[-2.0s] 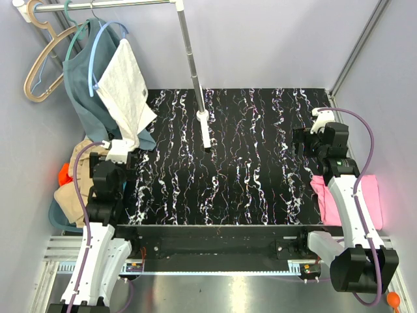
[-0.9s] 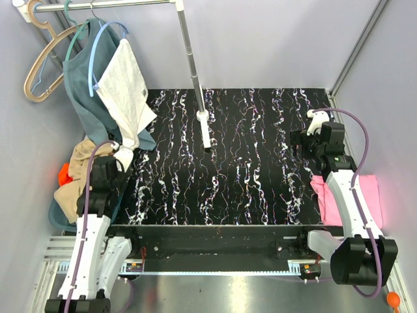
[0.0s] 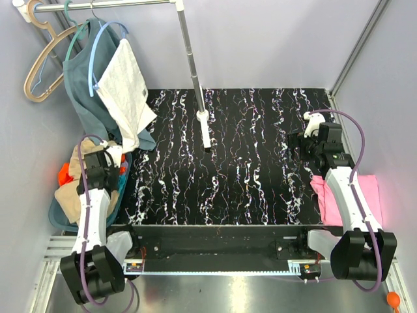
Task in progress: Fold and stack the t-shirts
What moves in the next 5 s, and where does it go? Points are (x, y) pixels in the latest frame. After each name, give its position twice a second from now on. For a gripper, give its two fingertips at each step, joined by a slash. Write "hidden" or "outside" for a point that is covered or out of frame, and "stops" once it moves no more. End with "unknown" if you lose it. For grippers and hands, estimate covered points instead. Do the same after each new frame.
tan t-shirt: (87, 181) (102, 169) (138, 145) (192, 150) (202, 162) (205, 179) (206, 182) (206, 182) (206, 182) (207, 180) (216, 170)
robot's left gripper: (110, 183)/(110, 183) (104, 145)/(104, 145) (133, 108)/(133, 109) (189, 113)/(189, 114) (201, 143)/(201, 143) (191, 163)/(198, 179) (175, 165)/(182, 182) (165, 164)/(173, 180) (164, 164)/(171, 180) (164, 165)/(171, 180) (167, 152)/(175, 168)
robot's right gripper: (287, 152)/(308, 149) (286, 154)/(307, 151) (285, 156)/(306, 153) (284, 153)/(306, 151) (280, 154)/(300, 152) (267, 156)/(286, 150) (241, 157)/(256, 145) (232, 168)/(243, 157) (228, 167)/(238, 156) (231, 158)/(231, 158) (246, 116)/(246, 116)

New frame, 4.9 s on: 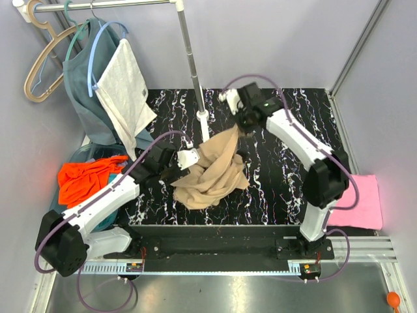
tan t-shirt: (213, 172) (234, 155) (245, 144) (248, 146) (250, 147) (250, 148) (249, 149) (244, 146) (239, 146) (236, 151) (234, 154)
robot's left gripper: (166, 157)/(174, 172) (173, 142)/(183, 157) (180, 143)/(189, 159) (206, 154)/(211, 169) (219, 157)/(223, 172) (220, 161)/(224, 174) (221, 168)/(221, 168) (216, 149)/(216, 149) (205, 142)/(206, 145) (205, 157)/(205, 159) (201, 173)/(203, 184)
robot's right gripper: (242, 130)/(242, 130) (260, 108)/(260, 108) (269, 76)/(269, 76) (269, 93)/(269, 93) (271, 94)/(271, 94) (273, 96)/(273, 96) (275, 98)/(275, 98) (279, 107)/(279, 107) (289, 111)/(289, 111) (290, 116)/(290, 116) (293, 117)/(293, 117)

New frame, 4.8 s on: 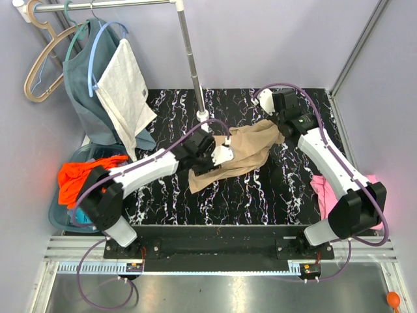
tan t-shirt: (235, 154) (234, 154) (233, 154) (235, 153) (240, 152) (240, 153) (241, 153) (244, 151) (250, 149) stops
robot's left gripper: (203, 160)/(206, 170) (199, 177)/(201, 188) (200, 179)/(201, 188) (196, 192)/(197, 200) (195, 189)/(196, 197) (225, 158)/(227, 167) (231, 158)/(233, 166) (235, 159)/(237, 167) (236, 159)/(238, 167) (236, 160)/(237, 165) (238, 158)/(239, 161)
robot's right gripper: (292, 118)/(292, 118) (293, 119)/(293, 119) (294, 125)/(294, 125) (298, 114)/(298, 114) (306, 105)/(306, 105) (304, 106)/(304, 106) (306, 99)/(306, 99) (307, 97)/(307, 97) (310, 93)/(310, 93) (312, 92)/(312, 92) (311, 96)/(311, 96)

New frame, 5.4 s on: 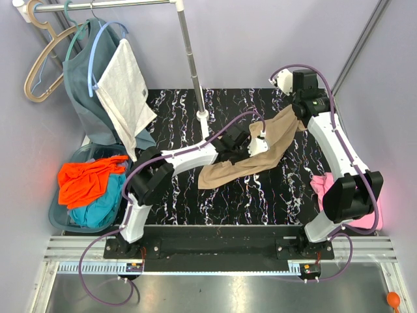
tan t-shirt: (253, 149) (253, 149) (252, 149) (251, 149) (251, 149) (251, 150) (252, 149) (254, 141) (235, 127) (239, 119) (255, 148)
robot's left gripper: (241, 155)/(241, 157) (240, 156)/(242, 162) (251, 155)/(252, 161) (249, 158)/(250, 162) (246, 160)/(246, 161) (244, 161)/(244, 161) (239, 143)/(239, 143) (213, 122)/(213, 122) (179, 79)/(179, 79) (157, 76)/(157, 76) (133, 82)/(133, 82)
robot's right gripper: (311, 99)/(311, 99) (312, 100)/(312, 100) (312, 102)/(312, 102) (314, 101)/(314, 101) (315, 101)/(315, 101) (315, 105)/(315, 105) (316, 110)/(316, 110) (321, 94)/(321, 94) (318, 87)/(318, 87) (314, 87)/(314, 87) (337, 90)/(337, 90)

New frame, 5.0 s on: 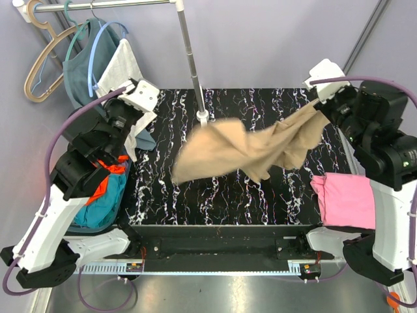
tan t-shirt: (250, 146) (314, 169) (309, 160) (279, 140) (273, 148) (269, 153) stops
robot's left gripper: (134, 82)/(134, 82) (174, 93)/(174, 93) (206, 132)/(206, 132) (215, 137)/(215, 137) (232, 153)/(232, 153) (240, 150)/(243, 161) (235, 137)/(242, 151) (237, 141)/(243, 155) (238, 139)/(245, 151) (241, 143)/(247, 154) (244, 149)/(246, 154)
robot's right gripper: (331, 92)/(331, 92) (324, 97)/(324, 97) (311, 90)/(311, 90) (311, 60)/(311, 60) (300, 108)/(300, 108) (302, 108)/(302, 108) (304, 113)/(304, 113) (305, 114)/(305, 114) (306, 113)/(306, 113) (311, 112)/(311, 112) (312, 112)/(312, 112)

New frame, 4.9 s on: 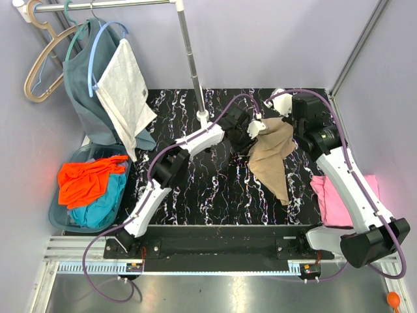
tan t-shirt: (269, 151) (269, 152) (252, 142) (239, 110) (233, 103) (238, 129) (230, 115) (233, 129) (236, 143) (234, 158) (233, 170)
robot's left gripper: (244, 149)/(247, 155) (244, 150)/(244, 150) (217, 107)/(217, 107) (179, 76)/(179, 76) (162, 63)/(162, 63) (138, 95)/(138, 95) (144, 63)/(144, 63) (139, 58)/(139, 58) (164, 151)/(164, 151) (166, 183)/(166, 183) (163, 188)/(162, 206)
robot's right gripper: (312, 112)/(312, 112) (314, 114)/(314, 114) (306, 106)/(306, 106) (317, 60)/(317, 60) (316, 54)/(316, 54) (337, 89)/(337, 89) (317, 60)/(317, 60) (330, 29)/(330, 29) (320, 137)/(320, 137) (313, 175)/(313, 175) (303, 193)/(312, 173)

